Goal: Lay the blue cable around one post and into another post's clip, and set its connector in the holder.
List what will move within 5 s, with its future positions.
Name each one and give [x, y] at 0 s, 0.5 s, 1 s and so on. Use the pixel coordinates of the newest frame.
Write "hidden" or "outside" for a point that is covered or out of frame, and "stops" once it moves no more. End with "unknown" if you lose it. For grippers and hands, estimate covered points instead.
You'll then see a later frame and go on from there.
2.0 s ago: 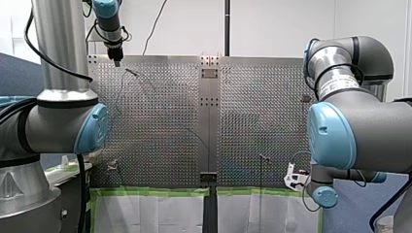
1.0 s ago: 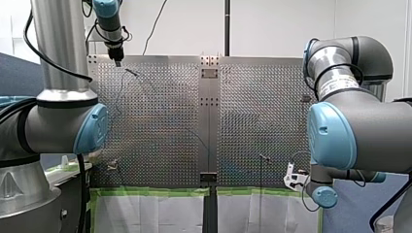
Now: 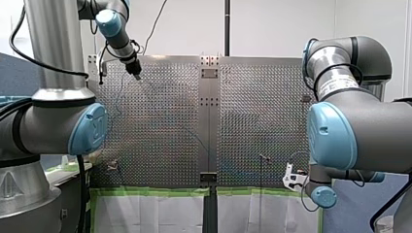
robot's left gripper: [137, 73] [158, 94] [173, 118] [184, 127] [199, 125] [215, 131] [228, 145] [232, 153] [228, 167] [225, 178] [226, 167]
robot's right gripper: [300, 177] [300, 177] [301, 179] [298, 178] [297, 176] [296, 177] [294, 174] stops

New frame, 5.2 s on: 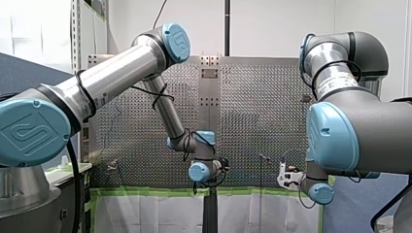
robot's left gripper: [226, 164] [225, 170] [224, 181] [224, 177] [222, 181] [223, 176] [224, 176] [225, 176] [226, 176] [228, 176] [230, 176]

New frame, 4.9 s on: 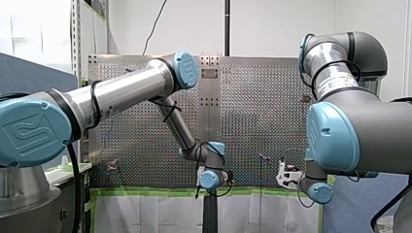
blue cable: [202, 145] [204, 145] [207, 145] [209, 144] [210, 144] [211, 142] stops
robot's left gripper: [230, 176] [236, 175] [245, 173] [250, 169] [254, 168] [260, 165] [264, 164] [266, 162] [263, 161] [264, 167] [258, 164]
robot's right gripper: [291, 172] [298, 173] [305, 171] [310, 169] [312, 167] [312, 165] [316, 163] [317, 162] [315, 160] [312, 160] [311, 158]

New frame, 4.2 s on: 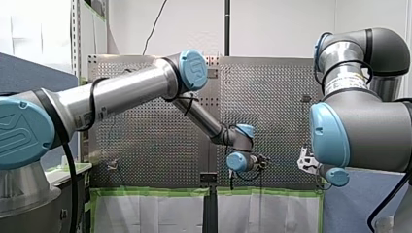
robot's left gripper: [262, 164] [263, 164] [256, 165] [256, 162] [253, 165] [254, 170] [256, 160] [257, 158] [255, 163] [255, 163] [253, 169]
robot's right gripper: [313, 160] [312, 159] [311, 158] [307, 156] [306, 155] stops

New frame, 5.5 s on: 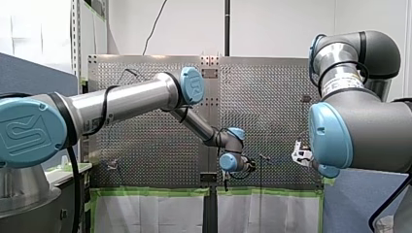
robot's left gripper: [254, 166] [252, 165] [253, 165] [255, 166] [262, 158] [264, 161] [264, 162] [264, 161] [263, 154] [257, 142] [252, 135]

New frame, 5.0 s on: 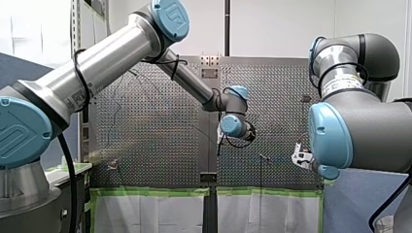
robot's left gripper: [252, 135] [247, 124] [242, 112] [235, 103] [228, 92] [218, 83] [213, 93] [207, 104] [200, 117] [189, 133] [182, 142]
robot's right gripper: [306, 156] [305, 157] [305, 157] [305, 157] [304, 157] [304, 157] [303, 157] [302, 158] [302, 157] [305, 149] [296, 131]

